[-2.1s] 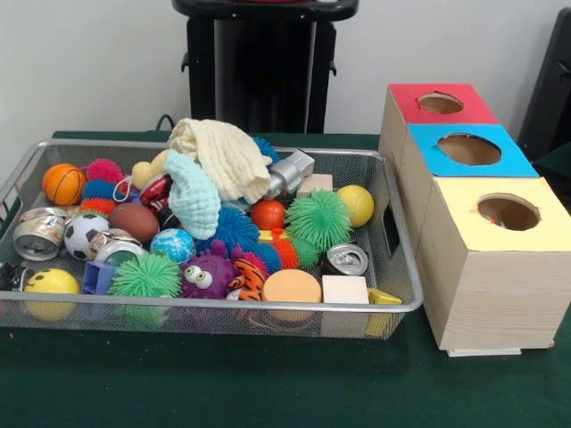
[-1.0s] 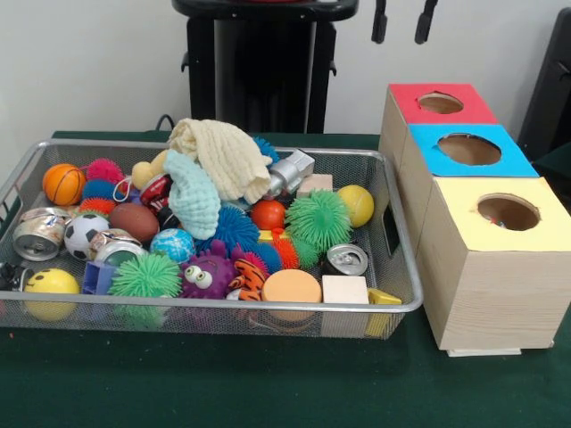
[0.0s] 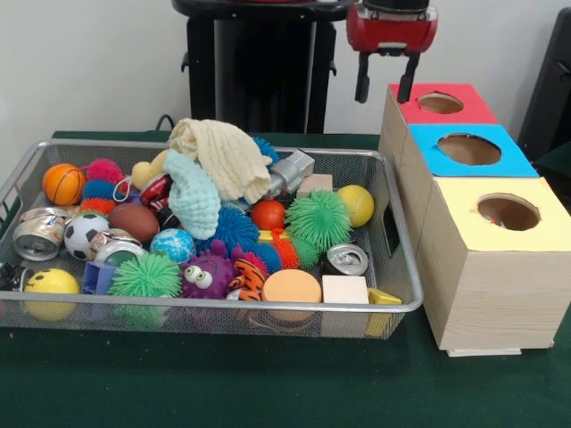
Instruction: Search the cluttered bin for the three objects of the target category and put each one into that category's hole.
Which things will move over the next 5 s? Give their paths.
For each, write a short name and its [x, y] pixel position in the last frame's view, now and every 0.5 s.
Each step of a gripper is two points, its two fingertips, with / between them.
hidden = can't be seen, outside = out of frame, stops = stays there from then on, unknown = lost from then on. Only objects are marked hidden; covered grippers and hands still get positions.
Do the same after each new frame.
gripper: [394, 101]/[364, 101] [351, 118]/[320, 118] [318, 131]/[286, 130] [285, 142]/[252, 142] [282, 152]/[248, 151] [327, 180]/[294, 181] [318, 195]/[283, 195] [293, 201]/[255, 200] [285, 227]/[245, 227] [278, 260]/[236, 260] [250, 272]/[211, 272]

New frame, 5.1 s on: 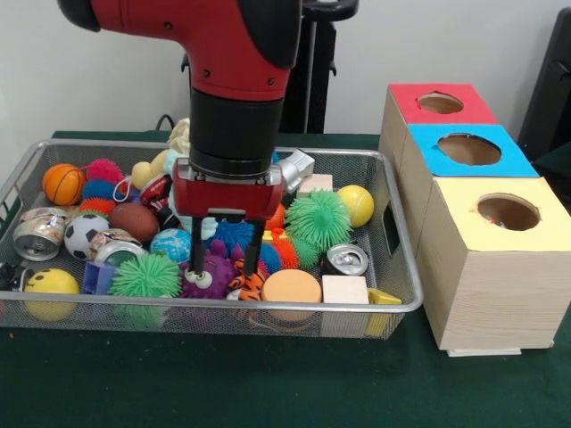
gripper: [244, 273]/[205, 273] [217, 289]/[180, 288] [262, 275]/[228, 277] [273, 271]/[241, 274] [253, 287]/[220, 289] [254, 293]/[221, 295] [256, 291]/[224, 293] [256, 280]/[223, 282] [252, 283]/[217, 285] [268, 290]/[233, 293] [274, 299]/[238, 302]

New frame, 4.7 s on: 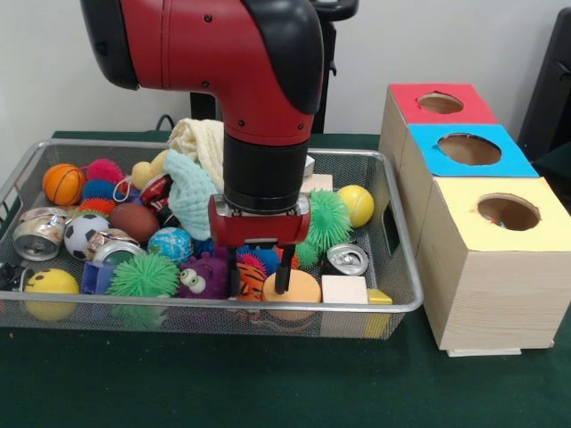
orange tiger-striped toy: [247, 288] [247, 288] [244, 287] [241, 284] [242, 287] [243, 287] [248, 279] [252, 273] stops
crushed soda can: [344, 264] [344, 264] [344, 264] [344, 264] [344, 264] [344, 264] [344, 264] [346, 264] [353, 263] [360, 260] [360, 261]
gripper: [272, 294]/[236, 297] [273, 303]/[237, 306] [260, 302]/[223, 304] [236, 284]/[200, 286] [246, 297]/[211, 298] [246, 301]/[211, 302] [250, 284]/[216, 284] [299, 257]/[268, 258] [323, 248]/[294, 250] [294, 251]/[264, 252] [269, 233]/[237, 232]

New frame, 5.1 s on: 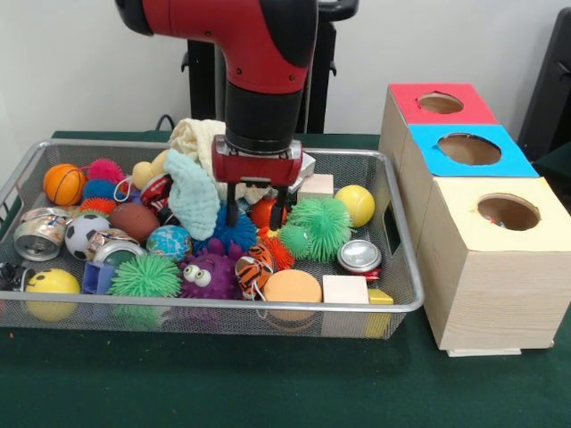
multicolored spiky caterpillar toy: [273, 251] [273, 251] [273, 252] [274, 254] [274, 254] [273, 254] [273, 255] [273, 256] [274, 256] [275, 254] [274, 225]
gripper: [266, 230]/[233, 229] [262, 226]/[229, 225] [269, 235]/[237, 235] [275, 247]/[244, 247] [269, 262]/[236, 262] [263, 270]/[230, 269] [267, 276]/[234, 276] [268, 278]/[235, 278] [263, 279]/[239, 279] [250, 280]/[250, 280] [251, 228]/[251, 228]

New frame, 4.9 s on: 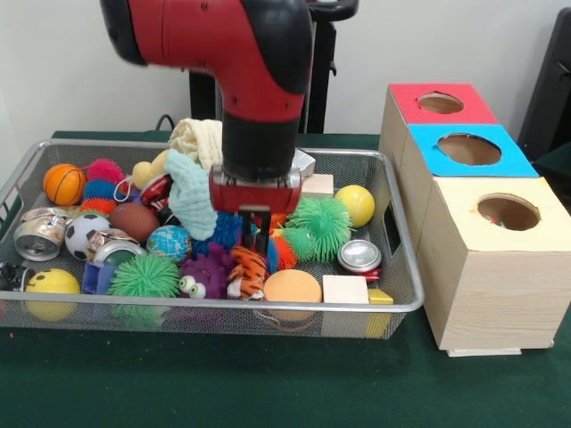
multicolored spiky caterpillar toy: [275, 250] [274, 172] [281, 143] [285, 146] [257, 148] [212, 148] [157, 148] [148, 155] [145, 205] stops
orange tiger-striped toy: [247, 275] [258, 265] stops
gripper: [250, 252]/[250, 252] [260, 150]/[260, 150] [266, 121]/[266, 121] [274, 126]/[274, 126] [272, 128]/[272, 128] [179, 133]/[179, 133] [123, 130]/[123, 130] [118, 141]/[118, 141] [133, 154]/[100, 150] [125, 158]/[89, 154] [155, 167]/[119, 164]

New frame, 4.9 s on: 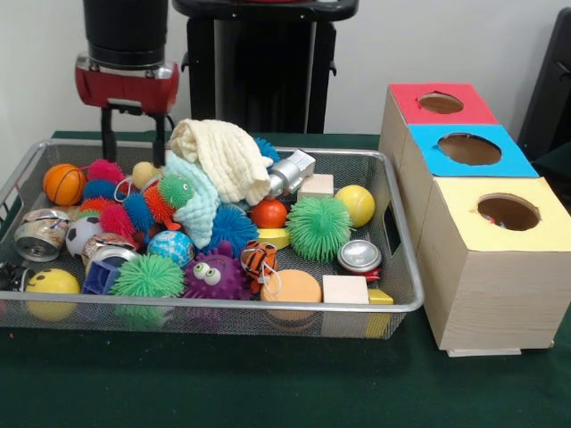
orange tiger-striped toy: [259, 265] [259, 265] [259, 265] [259, 265] [259, 265] [259, 265] [259, 265] [259, 266] [259, 267] [256, 271] [251, 274]
gripper: [147, 166]/[111, 162] [204, 177]/[168, 176] [222, 190]/[188, 191] [237, 207]/[204, 209] [276, 208]/[243, 211] [282, 213]/[249, 216] [262, 222]/[228, 225] [265, 232]/[231, 235] [291, 242]/[258, 246] [287, 254]/[254, 258] [271, 264]/[238, 267]

